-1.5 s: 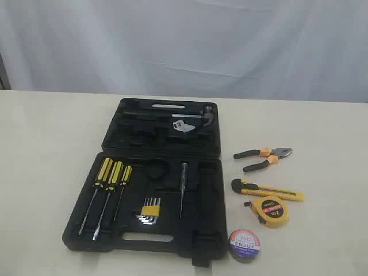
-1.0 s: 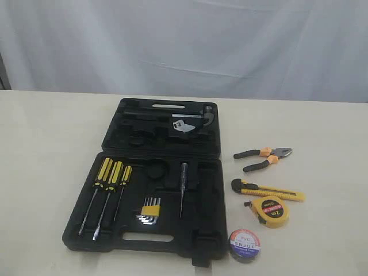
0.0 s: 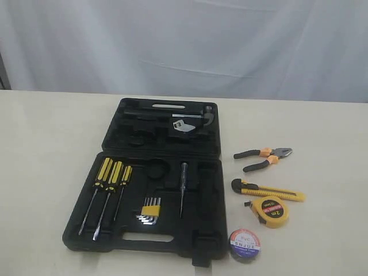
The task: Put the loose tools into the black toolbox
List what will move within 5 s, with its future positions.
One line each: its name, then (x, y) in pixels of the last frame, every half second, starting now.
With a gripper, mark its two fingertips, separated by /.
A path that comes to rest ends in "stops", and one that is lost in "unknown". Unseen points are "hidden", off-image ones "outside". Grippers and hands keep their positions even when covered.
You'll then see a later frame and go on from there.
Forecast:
PVC electrical tape roll: (245, 246) (245, 246) (245, 246) (245, 246) (245, 246) (245, 246) hidden hidden hidden hidden (208, 131)
robot's right gripper: outside (330, 215)/(330, 215) (253, 249)/(253, 249) (243, 223)/(243, 223) (241, 256)/(249, 217) (241, 263)/(245, 224) (233, 262)/(240, 225) (236, 269)/(243, 232) (242, 264)/(250, 235) (250, 245)/(262, 217) (190, 135)/(213, 121)

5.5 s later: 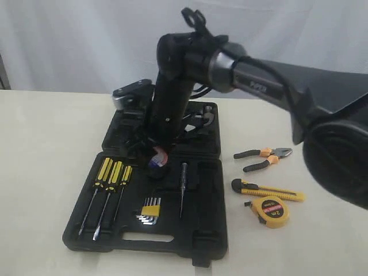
PVC electrical tape roll: (157, 158) (149, 156) (153, 166) (154, 167) (154, 167) (154, 168) stops
robot's right gripper: (141, 165)/(163, 152) (134, 161)/(157, 149) (139, 175)/(163, 163) (138, 172)/(162, 160) (140, 172)/(164, 160) (139, 173)/(165, 160) (141, 173)/(167, 160) (148, 154)/(164, 146) (157, 164)/(157, 164) (156, 156)/(156, 156) (153, 170)/(153, 170)

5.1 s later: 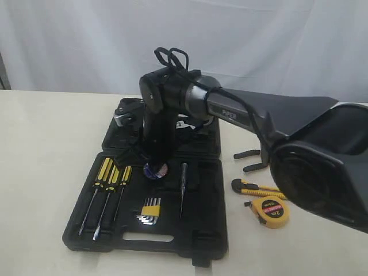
robot's right gripper: (153, 170)/(153, 170) (153, 139)/(153, 139) (163, 109)/(163, 109) (246, 92)/(246, 92) (281, 133)/(281, 133) (262, 162)/(262, 162) (255, 183)/(260, 177) (255, 194)/(262, 178) (248, 196)/(255, 180) (257, 196)/(265, 181) (270, 198)/(277, 187)

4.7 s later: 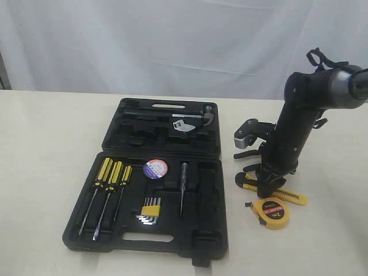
yellow utility knife: (270, 190) (275, 191) (272, 180) (241, 174) (215, 186) (206, 199) (206, 197) (206, 195) stops
robot's right gripper: (262, 198)/(270, 185) (276, 200)/(281, 190) (262, 192)/(268, 183) (251, 166)/(268, 164) (198, 184)/(214, 185) (198, 193)/(214, 194) (198, 192)/(215, 193) (184, 173)/(212, 176) (209, 168)/(210, 168) (211, 176)/(211, 176) (216, 168)/(216, 168)

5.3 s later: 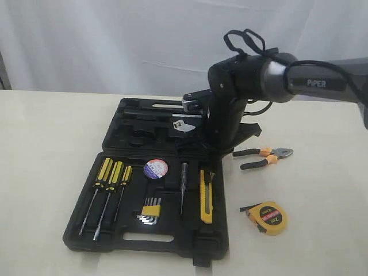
robot's right gripper: (213, 160)/(213, 160) (206, 165)/(206, 165) (200, 189)/(200, 189) (202, 187)/(202, 187) (203, 193)/(203, 193) (205, 184)/(205, 184) (212, 159)/(212, 159) (261, 128)/(262, 128) (307, 200)/(307, 200) (274, 203)/(299, 196) (259, 203)/(299, 194)

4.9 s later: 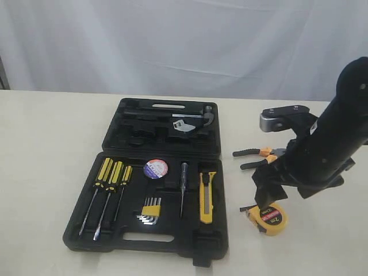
yellow tape measure: (267, 218) (267, 218) (270, 218) (269, 191) (243, 135) (208, 119) (202, 130) (202, 134) (202, 138) stops
robot's right gripper: (261, 201)/(301, 192) (254, 210)/(291, 200) (254, 226)/(289, 215) (258, 224)/(287, 217) (228, 116)/(258, 117) (190, 123)/(217, 124) (188, 130)/(214, 133) (186, 139)/(212, 141) (187, 142)/(213, 143) stops

